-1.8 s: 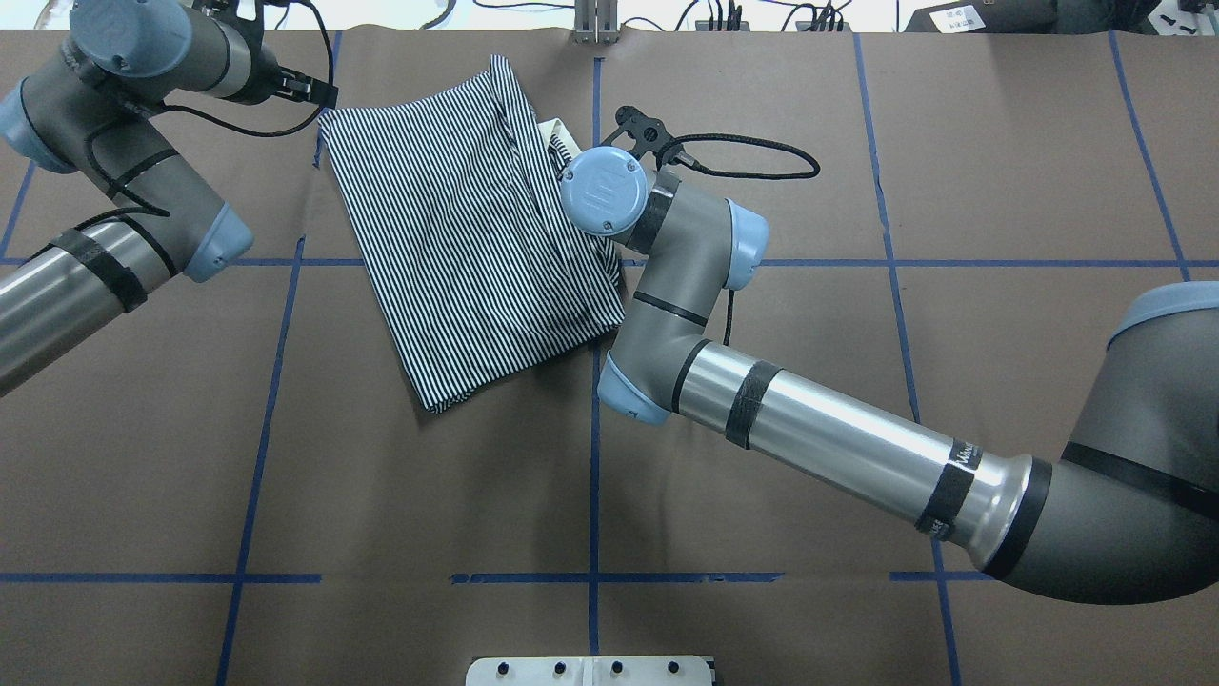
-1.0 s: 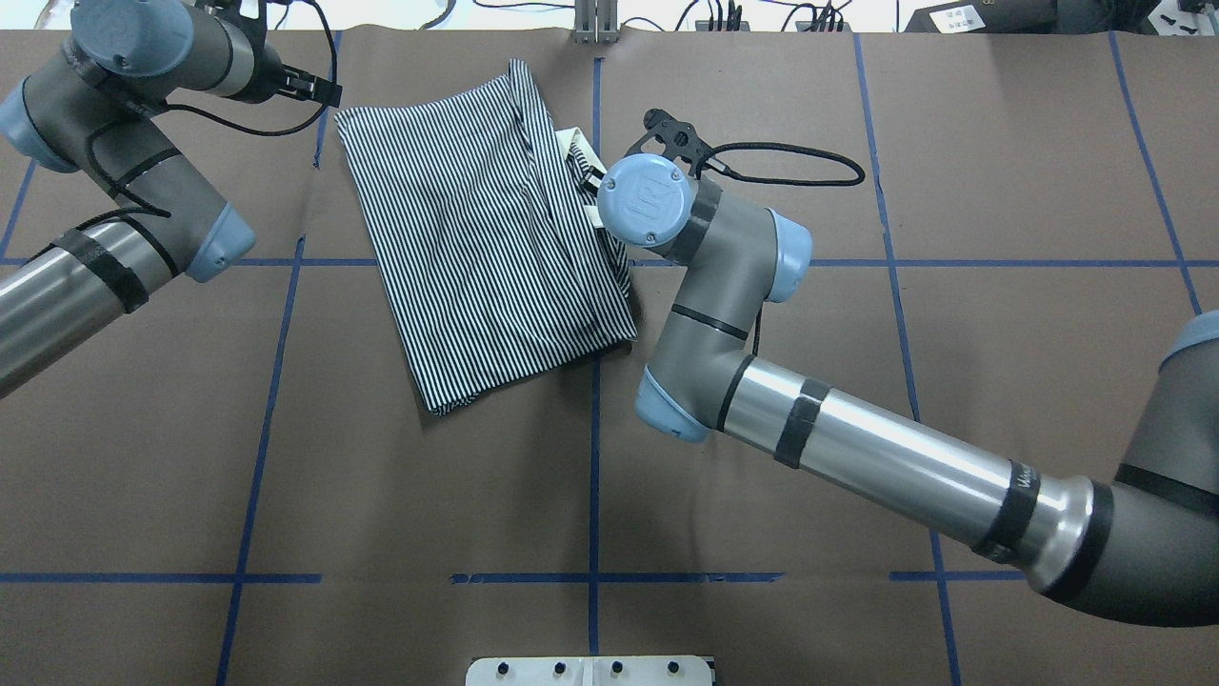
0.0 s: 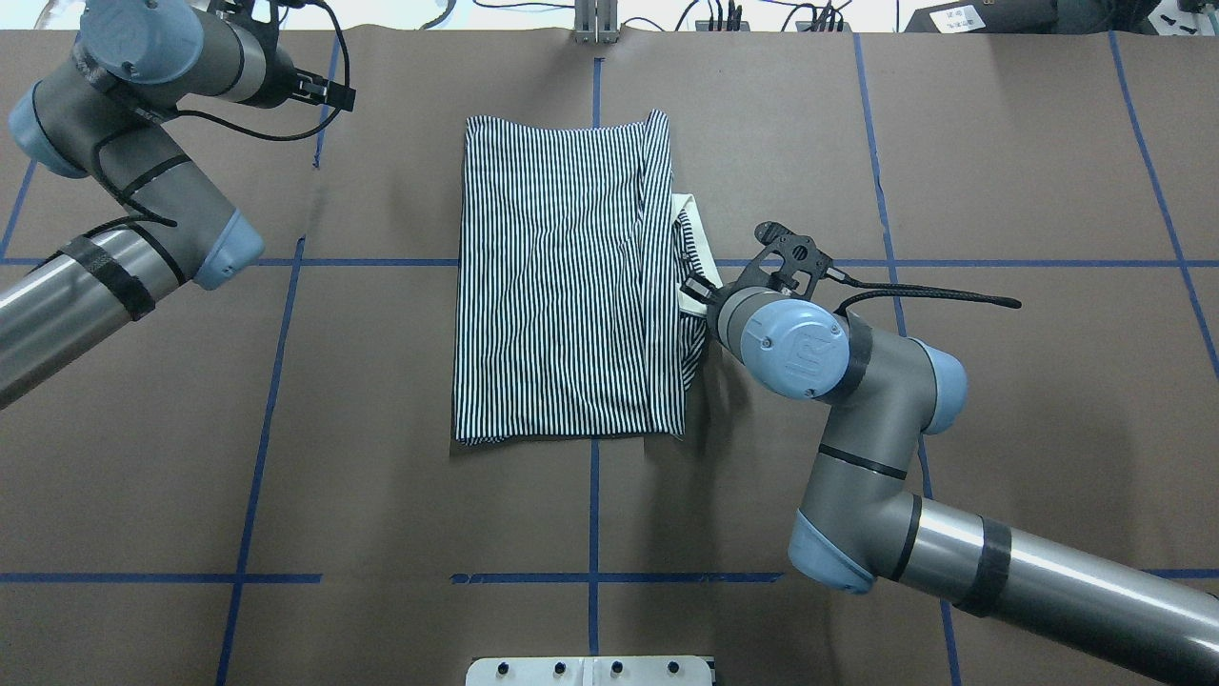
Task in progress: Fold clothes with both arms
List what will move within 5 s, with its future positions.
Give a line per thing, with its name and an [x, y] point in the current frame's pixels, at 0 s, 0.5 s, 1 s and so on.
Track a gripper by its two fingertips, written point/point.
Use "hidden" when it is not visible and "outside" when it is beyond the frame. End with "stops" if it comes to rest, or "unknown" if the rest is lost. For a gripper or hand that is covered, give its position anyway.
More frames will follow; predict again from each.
striped shirt: [577, 280] [583, 284] [587, 286] [587, 286] [587, 286] [587, 286] [587, 286] [587, 286] [592, 289] [599, 294] [607, 299]
robot's left gripper: [285, 82]/[348, 102] [289, 86]/[352, 104] [290, 89]/[354, 108] [290, 92]/[352, 111] [290, 94]/[353, 112] [298, 102]/[361, 119] [301, 104]/[364, 122] [304, 108]/[366, 125] [307, 111]/[369, 127] [311, 110]/[373, 127] [352, 160]/[413, 166]
robot's right gripper: [712, 298]/[715, 300] [717, 314]/[739, 324] [684, 342]/[754, 351] [663, 407]/[735, 392] [651, 416]/[694, 401] [654, 431]/[683, 419] [670, 415]/[670, 415] [716, 419]/[716, 419] [744, 454]/[744, 454] [710, 445]/[752, 436] [693, 431]/[766, 429]

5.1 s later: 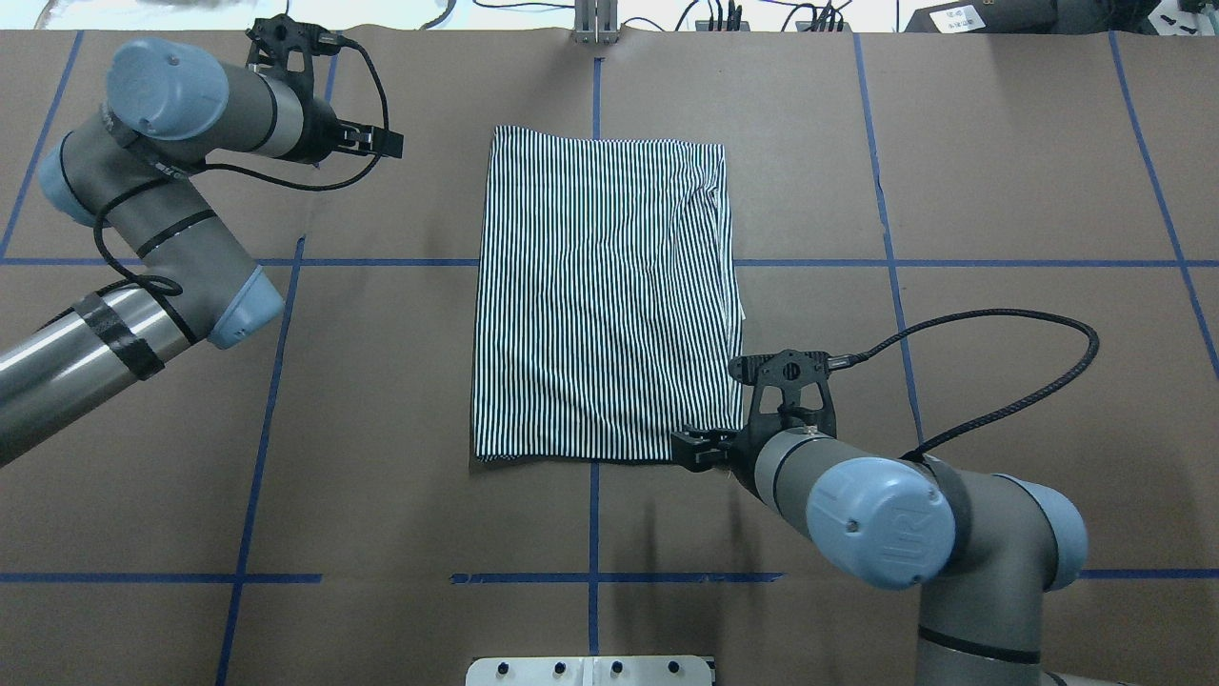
robot's left gripper: [361, 174]/[422, 178] [429, 322]/[489, 308] [469, 394]/[495, 381] [471, 417]/[500, 403] [467, 434]/[497, 420] [484, 454]/[512, 442] [496, 455]/[512, 448] [486, 454]/[516, 441] [486, 448]/[513, 436] [498, 440]/[500, 440] [499, 439]/[500, 438]
robot's right gripper: [696, 429]/[769, 429] [711, 393]/[774, 421] [718, 375]/[779, 408] [719, 374]/[779, 407] [720, 373]/[780, 406] [720, 373]/[780, 406] [720, 373]/[780, 406] [720, 373]/[780, 406] [720, 372]/[780, 406] [718, 372]/[776, 407] [679, 372]/[726, 408]

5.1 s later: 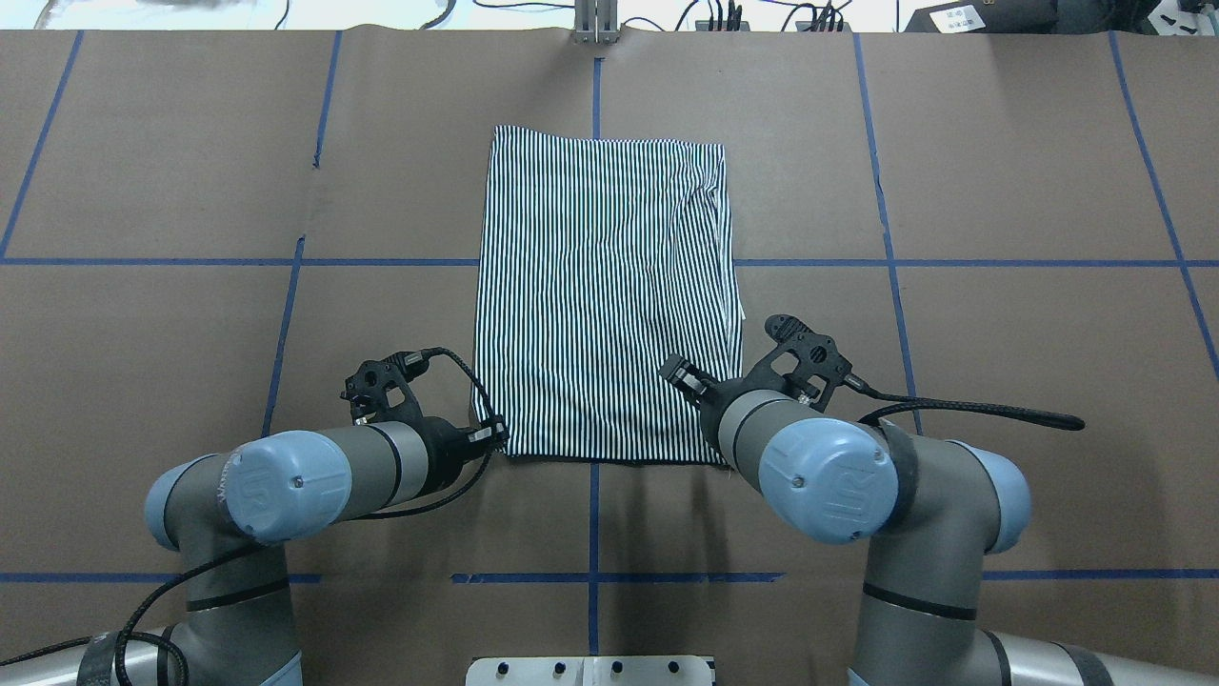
striped shirt: [608, 299] [608, 299] [608, 299] [608, 299] [608, 299] [608, 299] [608, 299] [608, 299] [598, 320] [589, 368] [586, 373]
robot's left gripper: [499, 438]/[501, 438] [503, 438]/[504, 437] [503, 438]/[505, 438] [503, 439]/[504, 439] [503, 439]/[505, 439] [503, 439]/[505, 439] [505, 440]/[506, 439] [506, 440]/[507, 439] [497, 439]/[499, 439] [448, 467]/[450, 466] [465, 383]/[467, 382]
robot's right gripper: [677, 373]/[724, 409] [673, 391]/[720, 424] [667, 398]/[716, 428] [671, 402]/[719, 431] [670, 404]/[715, 430] [669, 409]/[706, 431] [670, 414]/[696, 429] [679, 419]/[682, 421] [677, 413]/[681, 415] [697, 437]/[702, 440] [676, 399]/[680, 401]

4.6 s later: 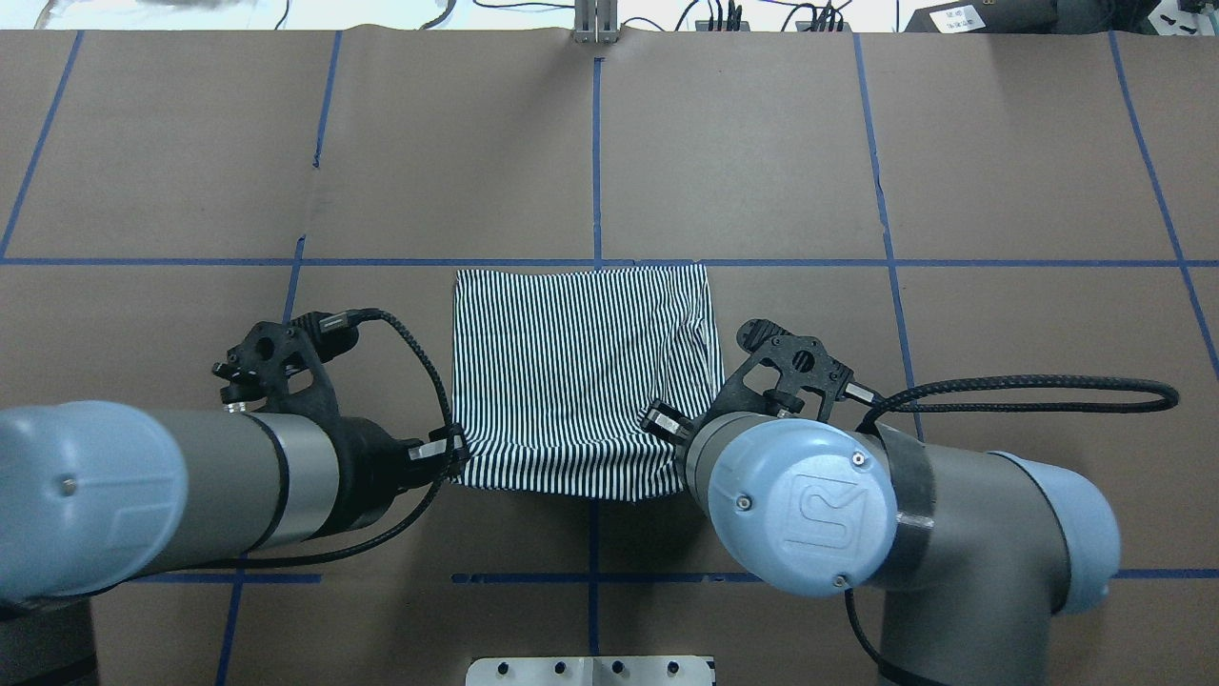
striped shirt: [587, 381] [586, 369] [585, 358] [584, 354] [583, 350] [583, 349] [583, 347] [583, 347] [583, 342] stops
robot's left gripper: [451, 462]/[453, 462] [462, 350]/[464, 349] [460, 282]/[462, 281] [460, 280]/[462, 280] [456, 283]/[469, 280] [393, 235]/[456, 235] [351, 210]/[421, 218] [351, 209]/[421, 217] [351, 209]/[422, 216] [351, 212]/[422, 218] [397, 273]/[466, 274]
robot's right gripper: [695, 439]/[699, 442] [672, 370]/[676, 372] [645, 295]/[649, 297] [639, 285]/[642, 287] [641, 285]/[646, 287] [603, 263]/[655, 279] [583, 305]/[652, 314] [594, 327]/[662, 326] [621, 272]/[686, 269] [690, 171]/[756, 164] [698, 135]/[768, 130]

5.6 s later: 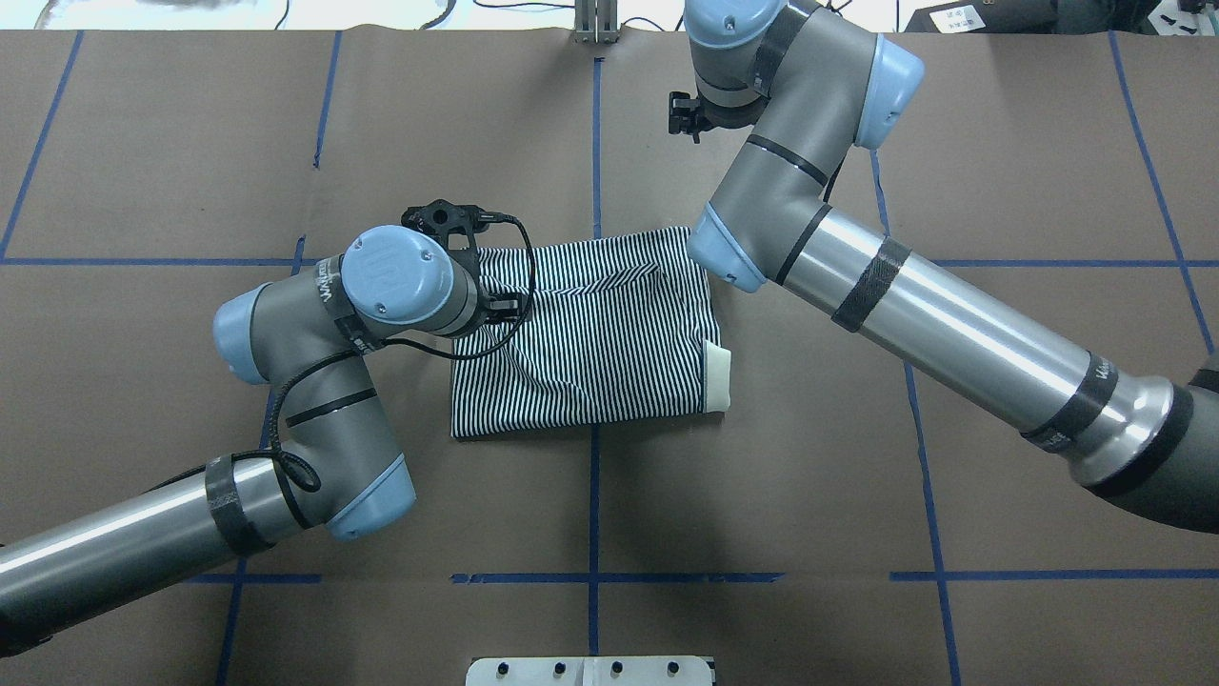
robot's left gripper: [444, 319]/[512, 317] [410, 249]/[476, 250] [352, 153]/[419, 163] [320, 133]/[387, 150] [320, 133]/[387, 149] [321, 133]/[387, 150] [319, 133]/[386, 150] [318, 135]/[385, 150] [289, 143]/[358, 160] [108, 97]/[180, 132] outside
robot's right gripper: [699, 137]/[769, 133] [701, 139]/[771, 135] [677, 172]/[747, 170] [634, 276]/[706, 280] [638, 343]/[710, 346] [645, 370]/[715, 370] [642, 371]/[711, 371] [643, 355]/[712, 356] [693, 279]/[770, 277] [893, 199]/[975, 185] [1192, 212]/outside

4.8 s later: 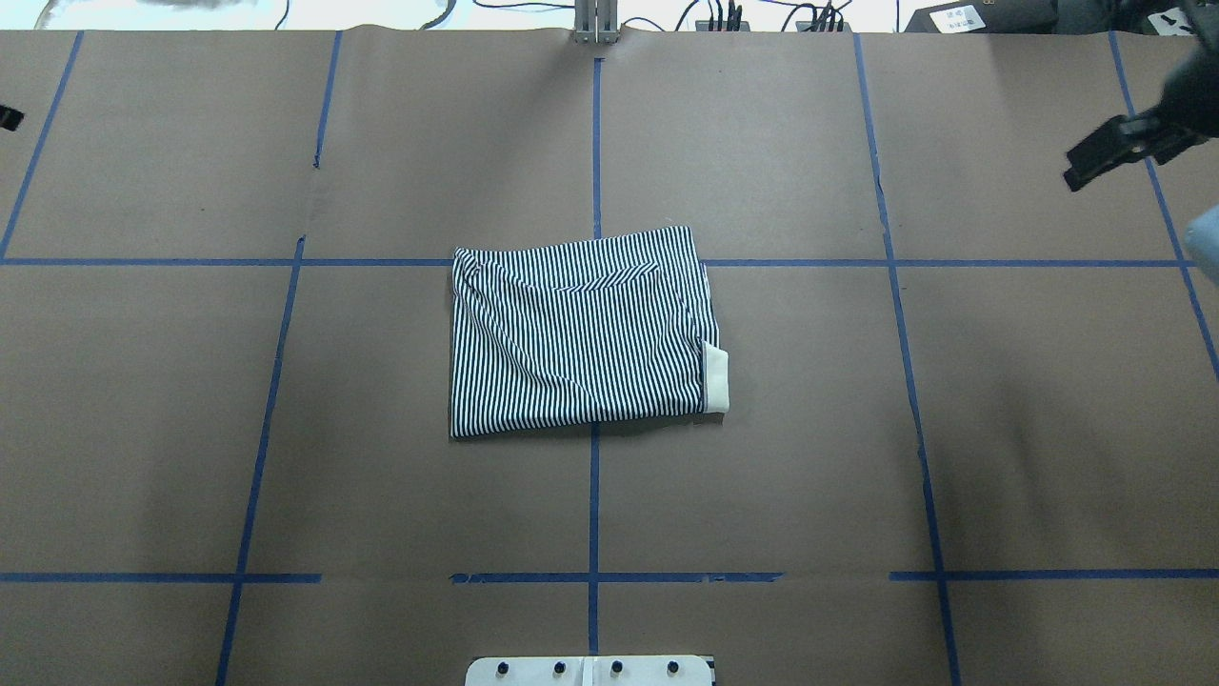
robot's left gripper: outside/[22, 124] outside outside stops
robot's right gripper: [1066, 186]/[1146, 162] outside outside outside stops

